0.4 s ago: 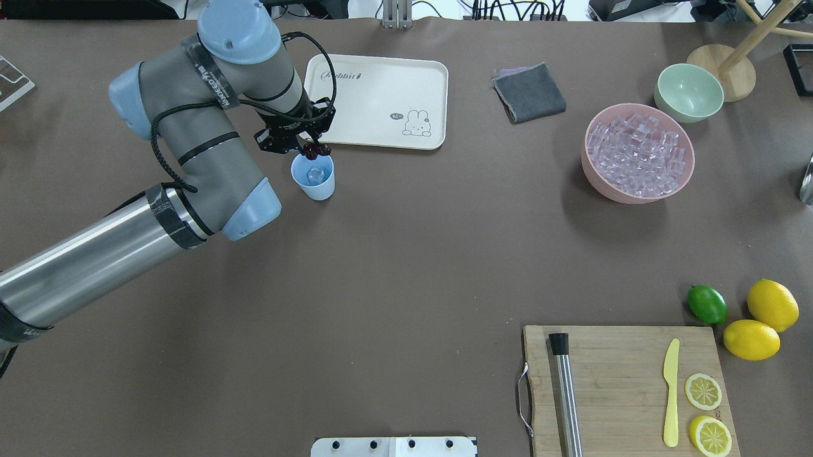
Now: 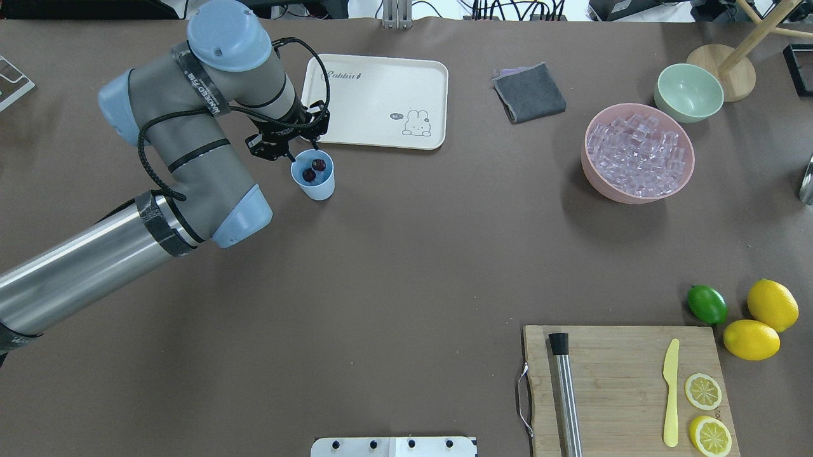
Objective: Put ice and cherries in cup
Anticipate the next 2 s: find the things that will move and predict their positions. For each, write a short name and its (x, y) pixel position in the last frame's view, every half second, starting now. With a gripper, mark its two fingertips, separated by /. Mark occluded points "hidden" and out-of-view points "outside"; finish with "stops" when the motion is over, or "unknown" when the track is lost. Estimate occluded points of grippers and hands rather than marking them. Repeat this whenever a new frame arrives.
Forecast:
robot's left gripper: (294, 157)/(313, 147) (251, 152)/(295, 130) (47, 98)/(99, 87) outside outside

